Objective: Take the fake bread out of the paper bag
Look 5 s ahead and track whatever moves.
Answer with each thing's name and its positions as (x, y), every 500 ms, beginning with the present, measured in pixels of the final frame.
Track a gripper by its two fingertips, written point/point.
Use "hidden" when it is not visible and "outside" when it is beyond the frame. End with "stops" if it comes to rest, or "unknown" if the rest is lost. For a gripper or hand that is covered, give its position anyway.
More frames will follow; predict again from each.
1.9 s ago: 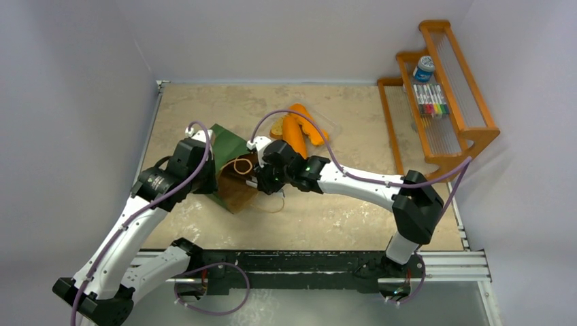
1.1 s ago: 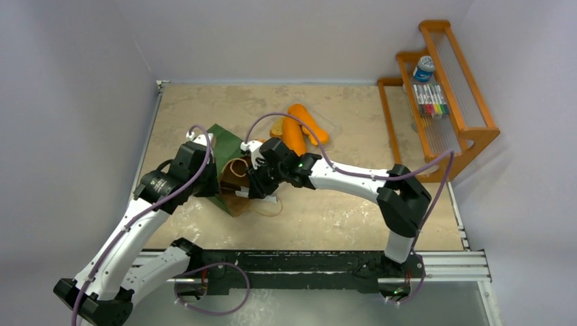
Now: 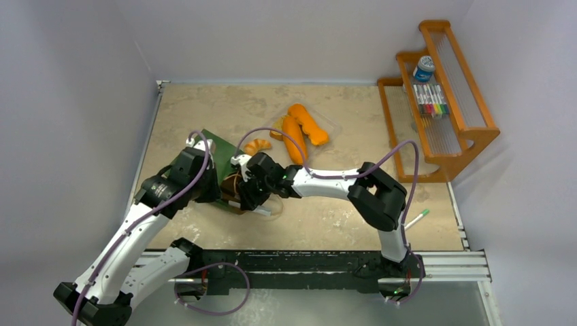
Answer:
green paper bag: (209, 171) (207, 174) (204, 176) (210, 174) (216, 172) (221, 173) (225, 173) (230, 170) (237, 166) (237, 162) (228, 157)
metal tongs: (236, 204) (235, 205) (232, 206) (239, 208) (250, 210) (258, 212) (264, 214) (264, 207) (266, 201) (268, 189) (266, 174)
round bread bun: hidden hidden hidden hidden hidden hidden hidden hidden (231, 166) (228, 160) (220, 155)
clear plastic tray: (291, 142) (291, 142) (291, 142) (291, 142) (291, 142) (292, 142) (296, 142) (304, 142) (312, 142) (317, 141) (318, 141)
fake croissant: (257, 150) (257, 150) (257, 150) (257, 150) (258, 150) (260, 150) (267, 150) (275, 150) (284, 148) (290, 147) hidden
smooth orange loaf: (294, 139) (294, 139) (294, 139) (294, 139) (294, 139) (296, 139) (303, 139) (310, 138) (319, 136) (329, 134) (332, 134)
knobbly orange loaf: (308, 124) (308, 124) (308, 124) (308, 124) (309, 124) (310, 124) (316, 123) (322, 121) (331, 119) (338, 117) (339, 117)
fake bread slice: (279, 129) (279, 129) (279, 129) (279, 129) (280, 129) (281, 129) (287, 129) (294, 128) (303, 127) (311, 125) (313, 124)
left gripper: (215, 195)/(219, 193) (217, 198)/(221, 195) (219, 200)/(223, 197) (216, 196)/(221, 193) (214, 193)/(219, 190) (216, 191)/(221, 188) (218, 190)/(223, 186) (218, 181)/(223, 177) (221, 172)/(225, 169) (218, 167)/(223, 163) (210, 161)/(215, 157)
right gripper: (242, 210)/(244, 203) (237, 211)/(240, 203) (232, 211)/(236, 203) (237, 211)/(241, 204) (246, 212)/(250, 205) (253, 214)/(257, 207) (259, 216)/(263, 209) (259, 210)/(264, 202) (261, 204)/(266, 197) (263, 191)/(269, 184) (262, 177)/(267, 169)

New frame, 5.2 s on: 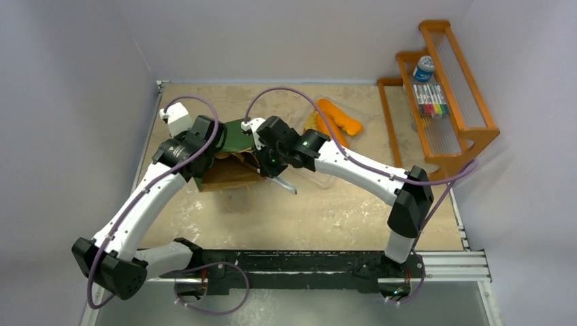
green paper bag: (230, 154) (236, 147) (243, 141) (246, 142) (239, 141) (224, 138) (219, 136) stops
metal tongs: (265, 173) (267, 170) (269, 167) (270, 175) (269, 173) (265, 160) (265, 161) (266, 171) (267, 176) stops
round bread bun: (222, 153) (225, 150) (228, 147) (234, 153) hidden hidden hidden hidden hidden hidden hidden
left gripper: (212, 158)/(216, 154) (214, 154)/(219, 150) (216, 150)/(221, 146) (220, 152)/(224, 149) (220, 157)/(225, 154) (217, 164)/(221, 160) (219, 166)/(224, 162) (222, 164)/(226, 160) stops
right gripper: (261, 176)/(267, 168) (264, 173)/(270, 166) (268, 171)/(273, 164) (268, 179)/(274, 173) (268, 178)/(274, 172) (266, 166)/(272, 161) (267, 165)/(270, 155) (270, 169)/(269, 150) (275, 179)/(271, 155) (276, 189)/(279, 175) (274, 189)/(279, 182)

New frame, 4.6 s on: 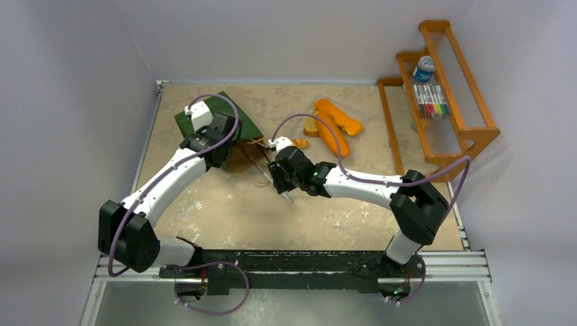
metal tongs: (267, 176) (267, 176) (267, 176) (265, 175) (265, 175) (265, 175) (267, 174) (266, 174) (261, 171) (257, 167) (252, 166)
left gripper: (223, 160)/(227, 157) (223, 160)/(227, 157) (223, 160)/(227, 157) (224, 161)/(229, 157) (225, 162)/(230, 158) (226, 163)/(231, 159) (229, 165)/(233, 161) (231, 167)/(235, 163) (233, 168)/(238, 164) (237, 170)/(241, 166) (239, 175)/(244, 171)
right gripper: (275, 190)/(279, 178) (274, 189)/(279, 182) (273, 189)/(279, 184) (267, 183)/(274, 179) (268, 187)/(275, 183) (270, 190)/(277, 185) (273, 193)/(280, 188) (271, 193)/(279, 188) (268, 190)/(275, 185) (263, 185)/(271, 180) (259, 181)/(266, 176)

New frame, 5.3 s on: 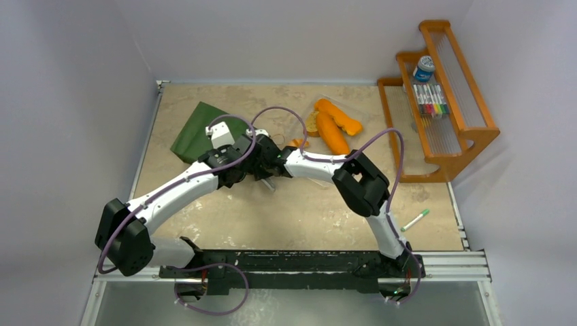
green paper bag: (217, 140) (220, 139) (223, 134) (223, 128) (216, 123) (203, 124) (192, 130) stops
metal tongs: (249, 166) (252, 166) (264, 168) (277, 170) (282, 174) (296, 178) (317, 185) (321, 191) (323, 191) (327, 193) (329, 189)
round bread bun: hidden hidden hidden hidden (257, 138) (273, 138) (303, 145) (313, 152) (315, 154) (320, 157) (319, 159)
left gripper: (241, 178)/(245, 175) (244, 176)/(248, 172) (248, 169)/(253, 165) (249, 160)/(253, 156) (231, 148)/(236, 145) (214, 147)/(219, 143) (201, 154)/(206, 150) (198, 156)/(203, 152) (194, 157)/(199, 153) stops
right gripper: (256, 178)/(262, 174) (258, 179)/(264, 175) (269, 182)/(276, 177) (281, 184)/(288, 179) (289, 190)/(296, 185) (302, 195)/(309, 191) (318, 203)/(327, 200) (319, 208)/(331, 206) (322, 207)/(333, 205) (327, 209)/(339, 206) (330, 203)/(341, 199)

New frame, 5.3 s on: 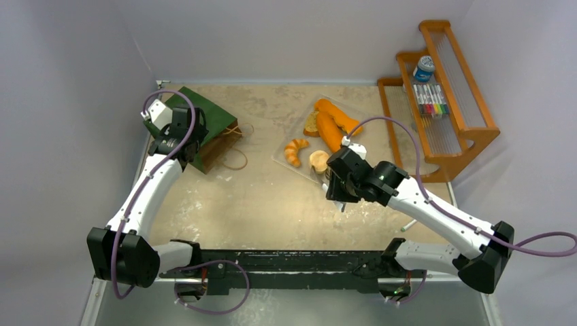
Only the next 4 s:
metal tongs: (330, 186) (327, 182) (305, 171) (265, 168) (237, 165) (216, 160) (219, 166) stops
left gripper: (192, 157)/(197, 153) (192, 157)/(197, 153) (192, 157)/(197, 153) (192, 157)/(196, 153) (191, 157)/(196, 153) (188, 160)/(196, 156) (183, 166)/(194, 161) (189, 169)/(203, 165) (199, 172)/(215, 167)
right gripper: (331, 199)/(342, 195) (328, 195)/(339, 191) (309, 185)/(318, 180) (273, 183)/(281, 175) (243, 176)/(250, 168) (225, 171)/(230, 163) (236, 172)/(247, 165) (282, 167)/(296, 166) (323, 159)/(341, 165)

